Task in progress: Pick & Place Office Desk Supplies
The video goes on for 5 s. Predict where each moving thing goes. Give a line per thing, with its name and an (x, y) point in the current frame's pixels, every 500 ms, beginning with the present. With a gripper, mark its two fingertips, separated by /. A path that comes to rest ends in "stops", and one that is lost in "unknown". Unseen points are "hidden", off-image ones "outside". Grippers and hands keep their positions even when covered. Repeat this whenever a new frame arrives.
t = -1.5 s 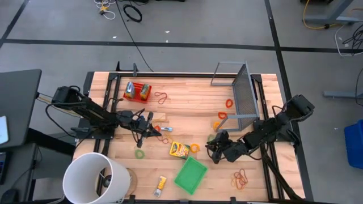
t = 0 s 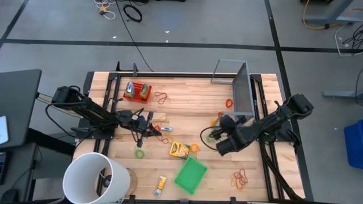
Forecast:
gray perforated metal shelf: (236, 94) (229, 96) (222, 97) (220, 98) (220, 98) (220, 98) (220, 98) (210, 95) (198, 92) (195, 90) (204, 92)
red coil hair tie: (229, 103) (225, 104) (222, 105) (220, 105) (220, 105) (220, 105) (220, 105) (220, 105) (220, 105) (220, 105) hidden
robot's right gripper: (221, 117)/(221, 117) (206, 118)/(206, 118) (196, 127)/(196, 127) (194, 132)/(194, 132) (184, 141)/(184, 140) (185, 138)/(189, 129) (190, 129)/(195, 122) (190, 116)/(196, 110) (190, 119)/(191, 118) (199, 121)/(199, 120) (209, 125)/(209, 124)

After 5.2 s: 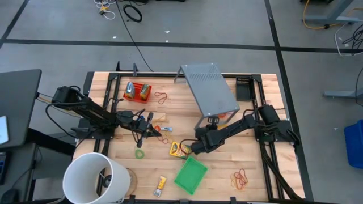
gray perforated metal shelf: (208, 94) (206, 97) (204, 101) (203, 102) (201, 100) (199, 100) (198, 103) (196, 103) (195, 103) stops
yellow coil hair tie: (222, 126) hidden hidden hidden (225, 135) stops
robot's right gripper: (210, 128)/(210, 127) (211, 135)/(210, 133) (207, 145)/(207, 137) (200, 145)/(201, 137) (195, 136)/(195, 131) (189, 143)/(188, 137) (182, 138)/(182, 130) (179, 143)/(178, 134) (182, 156)/(180, 147) (184, 165)/(182, 159) (206, 163)/(207, 156)

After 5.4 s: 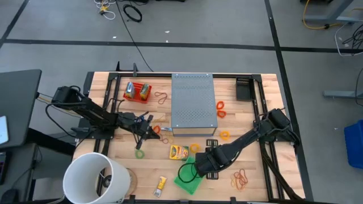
green coil hair tie: hidden hidden (214, 144) hidden hidden (223, 137) (228, 121) (218, 123) (196, 140) (177, 147) (190, 132)
robot's right gripper: (208, 163)/(208, 155) (212, 159)/(213, 152) (215, 152)/(216, 145) (215, 150)/(215, 144) (215, 150)/(215, 150) (225, 139)/(225, 139) (228, 121)/(228, 121) (218, 130)/(218, 130) (195, 147)/(195, 147) (178, 155)/(178, 155) (197, 159)/(197, 159)

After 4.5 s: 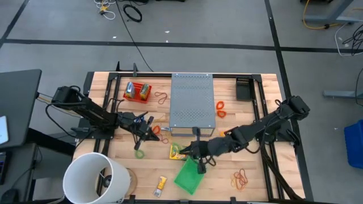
green coil hair tie: (176, 148) (189, 133) (203, 118) (217, 103) (226, 90) (235, 76) (239, 72) (236, 73) (237, 75) hidden hidden
robot's right gripper: (179, 153)/(179, 153) (196, 161)/(196, 161) (211, 128)/(211, 128) (213, 104)/(213, 104) (222, 84)/(222, 84) (231, 75)/(231, 75) (235, 72)/(235, 72) (234, 75)/(234, 75) (236, 78)/(236, 78) (235, 80)/(235, 80) (242, 93)/(242, 93)

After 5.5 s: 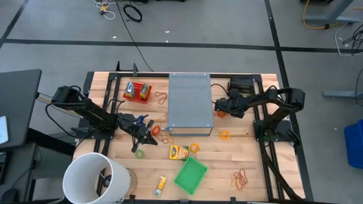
green coil hair tie: hidden hidden (237, 87) (234, 86) hidden (226, 89) stops
black mesh holder: (241, 86) (237, 88) (232, 87) stops
robot's right gripper: (237, 94)/(237, 94) (233, 93)/(233, 93) (235, 91)/(235, 91) (230, 86)/(230, 86) (225, 81)/(230, 81) (216, 88)/(221, 87) (218, 103)/(222, 101) (220, 116)/(224, 113) (219, 117)/(222, 114) (219, 118)/(222, 114) (220, 118)/(221, 117)

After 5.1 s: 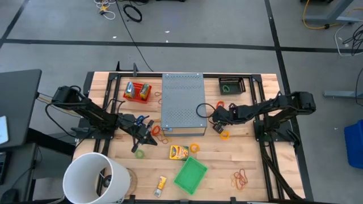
red coil hair tie: hidden hidden hidden (231, 84) hidden hidden hidden hidden (224, 89) stops
robot's right gripper: (221, 118)/(221, 118) (217, 118)/(217, 118) (219, 104)/(219, 104) (227, 89)/(227, 89) (229, 82)/(229, 82) (227, 85)/(227, 85) (225, 86)/(229, 85) (219, 91)/(224, 88) (222, 106)/(226, 102) (218, 111)/(221, 106) (217, 112)/(220, 107)

